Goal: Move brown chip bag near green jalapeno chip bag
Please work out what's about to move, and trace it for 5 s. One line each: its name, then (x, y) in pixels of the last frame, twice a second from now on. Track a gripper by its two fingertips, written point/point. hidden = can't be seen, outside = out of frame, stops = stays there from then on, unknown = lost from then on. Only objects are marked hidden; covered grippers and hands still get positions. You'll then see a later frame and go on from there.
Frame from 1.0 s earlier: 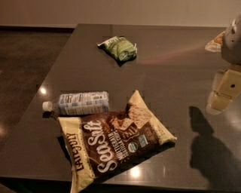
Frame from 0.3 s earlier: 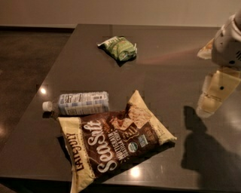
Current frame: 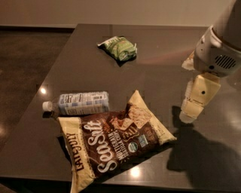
brown chip bag: (111, 139) (111, 139) (111, 139) (104, 147) (107, 140) (116, 121) (132, 94) (141, 72) (141, 58) (141, 54) (141, 54)
plastic water bottle with blue label: (79, 104) (79, 104) (79, 104) (79, 104) (79, 104) (78, 103) (76, 100) (75, 97) stops
robot gripper: (186, 119)/(184, 66) (170, 128)/(169, 76) (144, 146)/(143, 94) (130, 152)/(131, 107) (128, 136)/(130, 112) (134, 110)/(135, 102) (145, 81)/(145, 75) (152, 58)/(152, 52) (149, 46)/(149, 40) (148, 42)/(148, 37) (148, 42)/(148, 37)

